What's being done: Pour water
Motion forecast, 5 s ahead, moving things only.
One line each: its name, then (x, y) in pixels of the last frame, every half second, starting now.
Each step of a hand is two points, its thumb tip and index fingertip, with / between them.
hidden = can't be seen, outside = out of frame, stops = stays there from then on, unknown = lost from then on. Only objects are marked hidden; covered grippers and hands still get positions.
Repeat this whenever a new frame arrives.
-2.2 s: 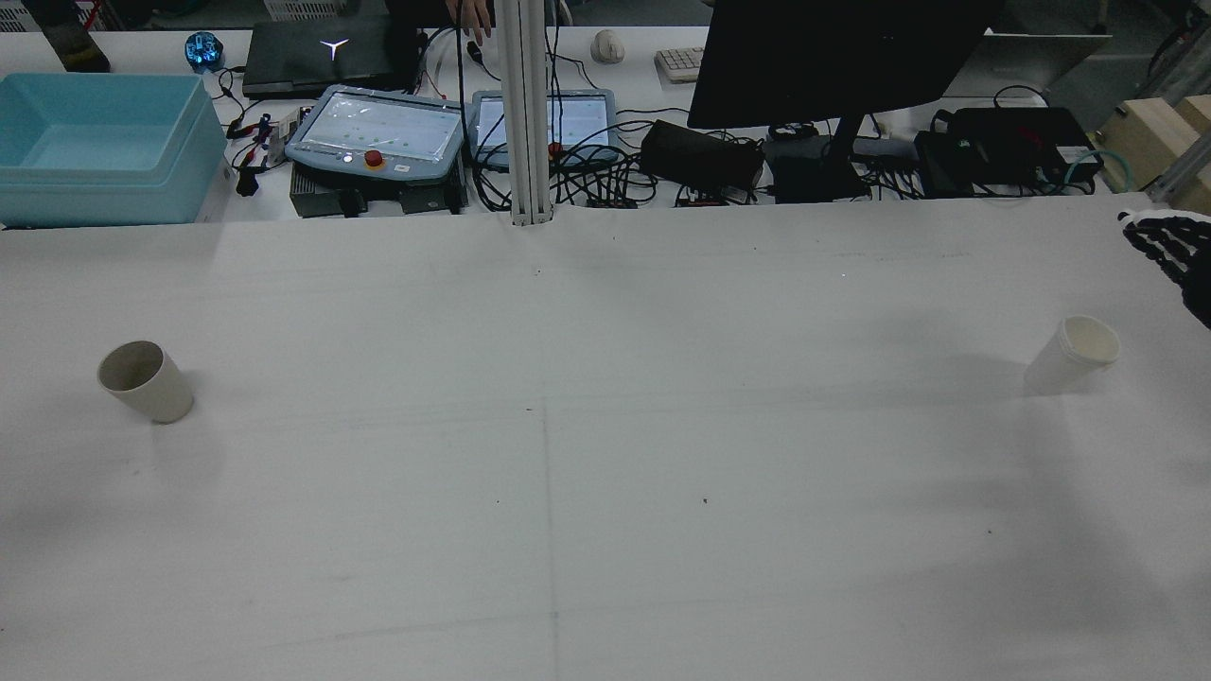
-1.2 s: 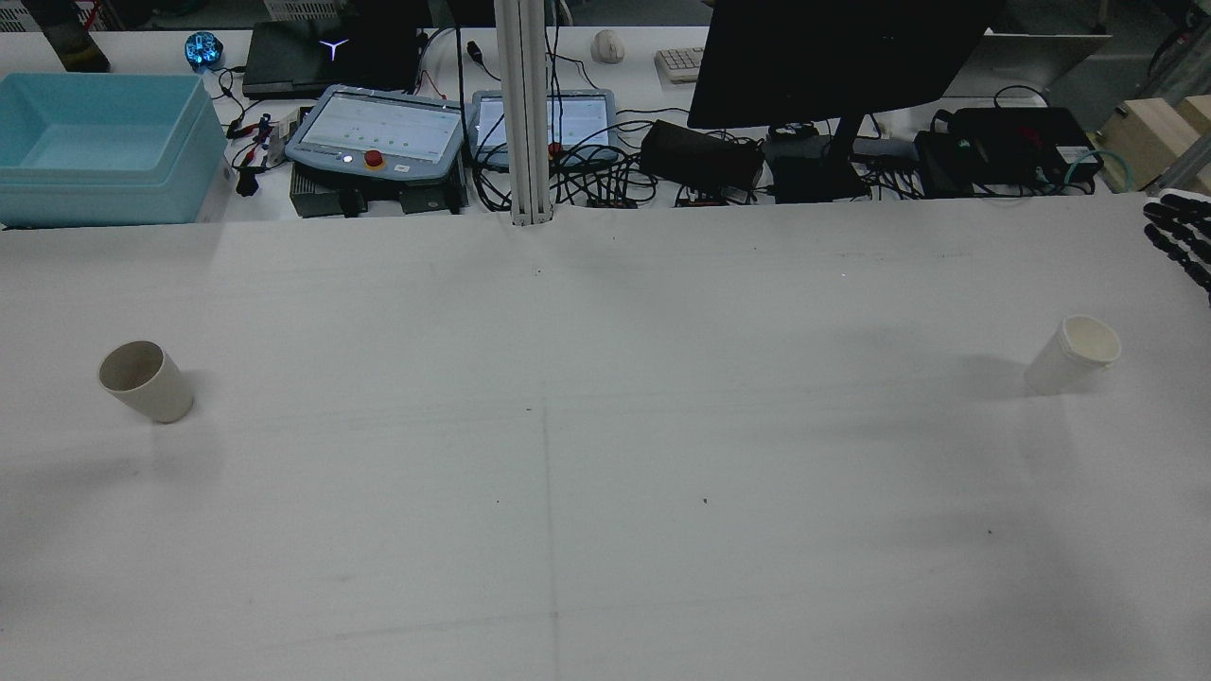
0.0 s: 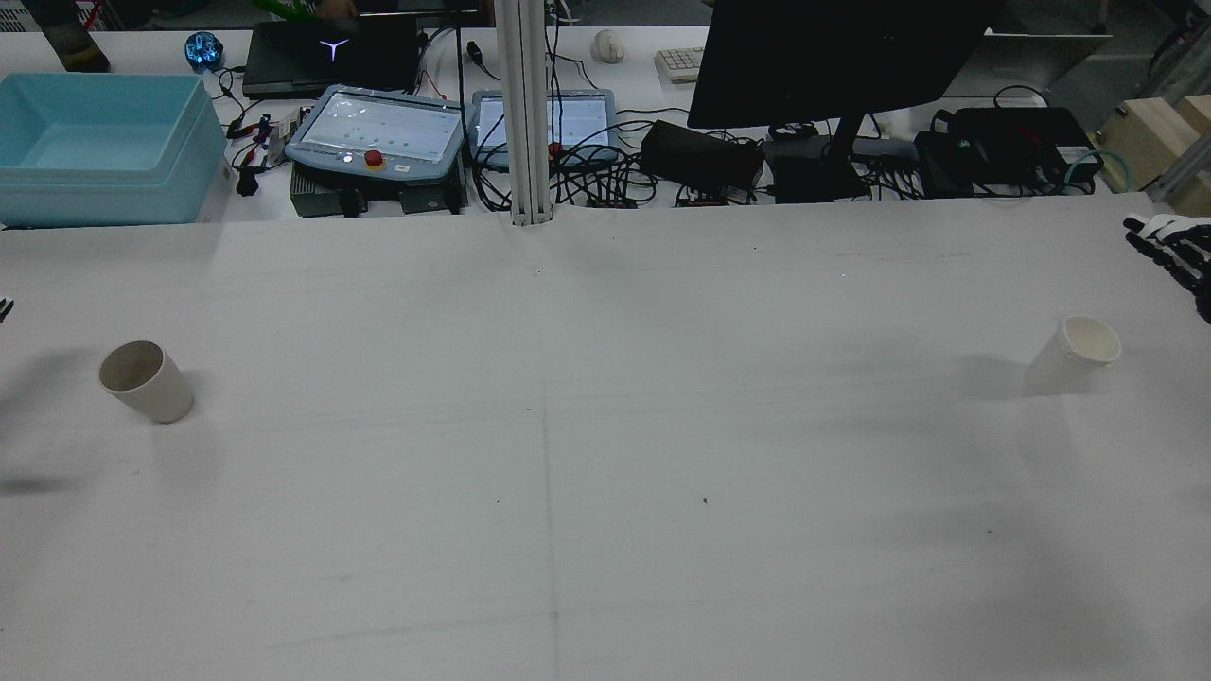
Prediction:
beige paper cup: (148, 382) (148, 382) (148, 382) (148, 382) (149, 381) (153, 380) (151, 379) (148, 368) (168, 328) (180, 281) (204, 253)
left robot hand: (0, 450)/(6, 299) (23, 449)/(63, 315) (70, 439)/(96, 304) (118, 428)/(129, 294) (148, 427)/(159, 297) (171, 426)/(186, 302) (177, 417)/(192, 328) (183, 399)/(195, 360) (203, 355)/(214, 318) (218, 302)/(230, 268) (244, 276)/(255, 240)
right robot hand: (1158, 233)/(1126, 219) (1164, 240)/(1126, 219) (1168, 238)/(1129, 215) (1172, 237)/(1133, 211) (1183, 231)/(1142, 202) (1195, 222)/(1152, 192) (1204, 214)/(1165, 188) (1209, 221)/(1187, 187) (1209, 274)/(1204, 213) (1209, 371)/(1209, 263) (1153, 368)/(1161, 259)
human hand on the right: outside (491, 17)/(481, 25) (475, 16)/(465, 25) (460, 15)/(448, 26) outside outside outside outside outside outside outside

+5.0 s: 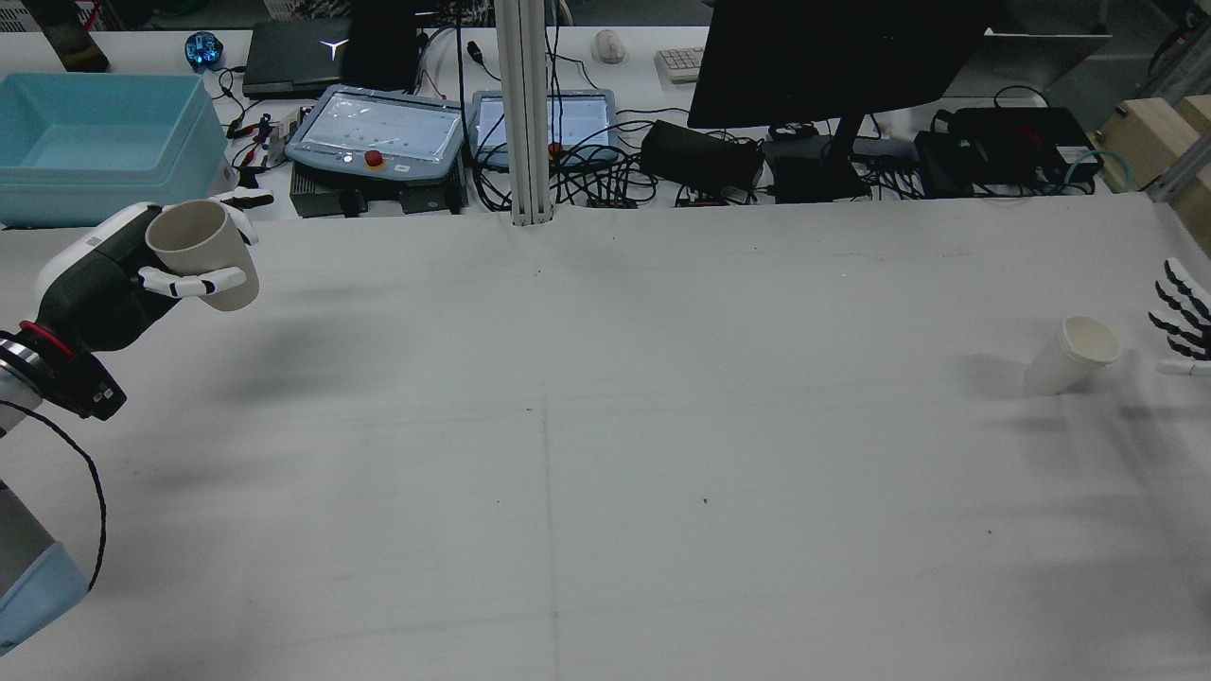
beige paper cup: (204, 253) (203, 250) (202, 247) (204, 247) (206, 248) (207, 248) (206, 245) (201, 240) (199, 238) (202, 239) (285, 252)
white paper cup: (1073, 356) (1073, 354) (1084, 362) (1083, 362) (1076, 356) (1072, 354) (1071, 354) (1073, 355) (1079, 358) (1084, 349) (1062, 279)
left robot hand: (244, 276)/(255, 240) (242, 271)/(254, 235) (244, 269)/(254, 233) (246, 269)/(255, 233) (248, 269)/(257, 233) (249, 269)/(259, 233) (247, 266)/(256, 230) (241, 262)/(251, 225) (239, 259)/(250, 223) (244, 259)/(253, 223) (322, 277)/(332, 238)
right robot hand: (1160, 369)/(1168, 259) (1093, 356)/(1103, 256) (1103, 375)/(1115, 273) (1107, 379)/(1118, 280) (1102, 373)/(1112, 280) (1099, 374)/(1106, 281) (1083, 375)/(1087, 287) (1063, 375)/(1057, 306) (1065, 373)/(1040, 339) (1074, 364)/(1044, 330) (1048, 311)/(1025, 266)
human hand on the right: outside outside outside outside outside outside (580, 36)/(599, 40) (596, 49)/(616, 49) stops

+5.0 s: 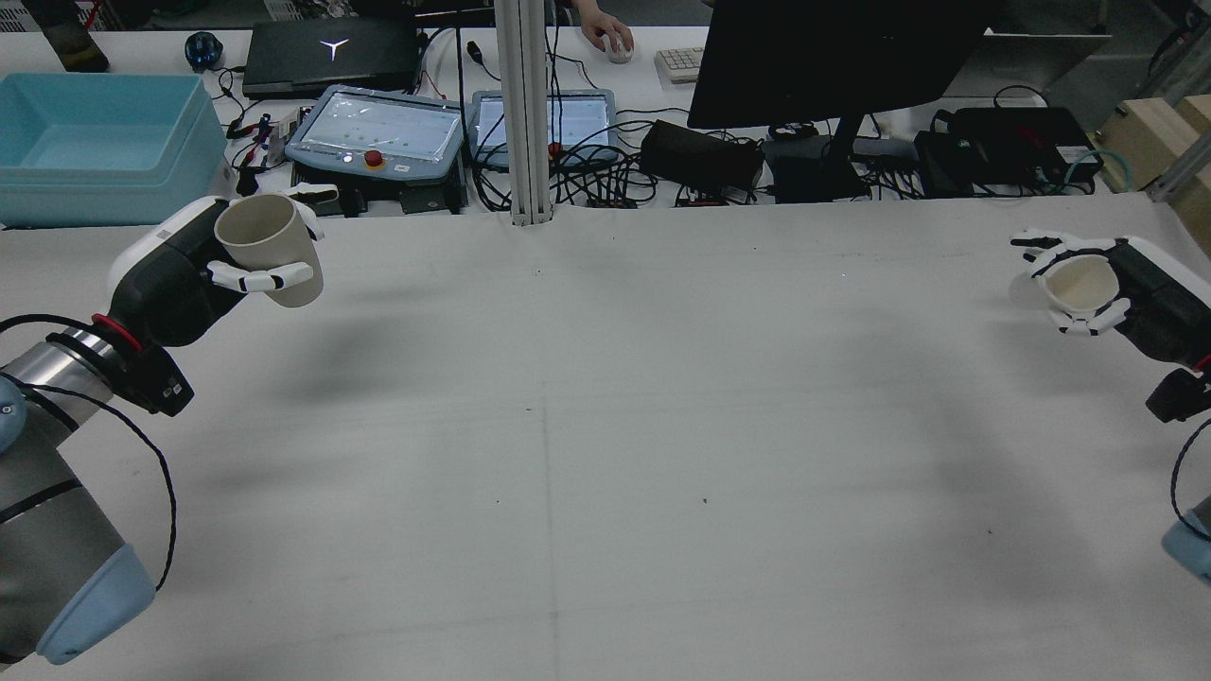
beige paper cup: (272, 248) (401, 292) (530, 336) (659, 380) (685, 360) (664, 319) (596, 282) (411, 269) (261, 264) (178, 272) (138, 281)
white paper cup: (1067, 286) (1013, 221) (960, 155) (906, 91) (839, 167) (863, 173) (929, 167) (1077, 159) (1164, 185) (1166, 260) (1165, 309)
left robot hand: (310, 272)/(320, 235) (434, 321)/(444, 271) (558, 370)/(569, 307) (681, 418)/(693, 342) (711, 397)/(721, 321) (694, 356)/(705, 276) (631, 319)/(642, 240) (445, 298)/(457, 247) (296, 288)/(309, 254) (214, 294)/(228, 260) (174, 303)/(187, 268)
right robot hand: (1054, 316)/(1031, 272) (993, 262)/(971, 208) (931, 209)/(910, 144) (870, 156)/(849, 80) (816, 224)/(785, 152) (843, 230)/(811, 156) (909, 223)/(879, 147) (1050, 212)/(1030, 138) (1135, 229)/(1120, 163) (1140, 285)/(1129, 239) (1142, 325)/(1136, 288)
human hand on the right: (602, 49)/(619, 49) (600, 50)/(617, 50) (599, 50)/(616, 50) (598, 51)/(615, 51) (598, 51)/(617, 53) (598, 51)/(617, 53) (598, 51)/(616, 53) (597, 51)/(614, 53) (595, 50)/(614, 51) (583, 39)/(604, 41) (572, 27)/(594, 30)

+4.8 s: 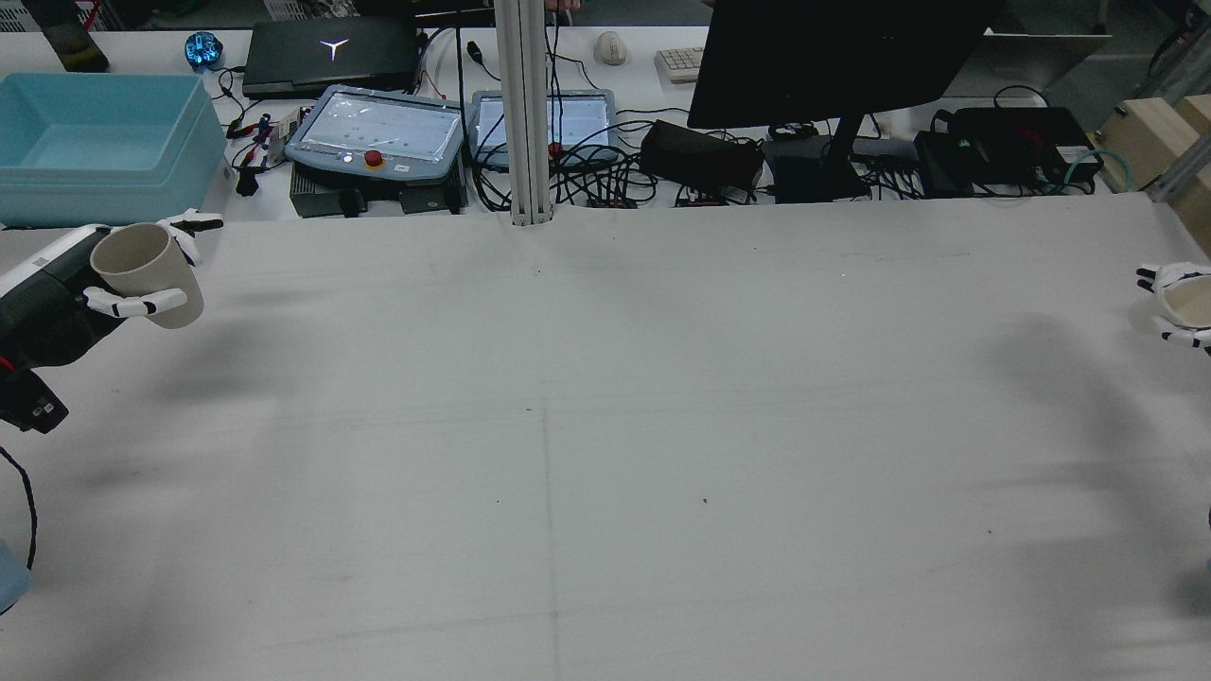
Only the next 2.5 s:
beige paper cup: (149, 274) (117, 297) (95, 324) (87, 340) (88, 345) (84, 353)
white paper cup: (1181, 308) (1141, 308) (1118, 301) (1091, 311) (1056, 334) (1040, 328)
left robot hand: (185, 297)/(199, 261) (154, 320)/(166, 285) (132, 349)/(144, 313) (124, 363)/(135, 328) (126, 371)/(138, 334) (120, 380)/(131, 344)
right robot hand: (1158, 323)/(1152, 288) (1117, 325)/(1113, 286) (1101, 311)/(1095, 272) (1119, 287)/(1088, 246) (1168, 314)/(1110, 216) (1169, 310)/(1105, 214)
human hand on the right: (554, 13)/(570, 23) (592, 44)/(618, 41) (592, 51)/(609, 51) (592, 51)/(609, 51) (585, 49)/(600, 51) (498, 30)/(486, 46)

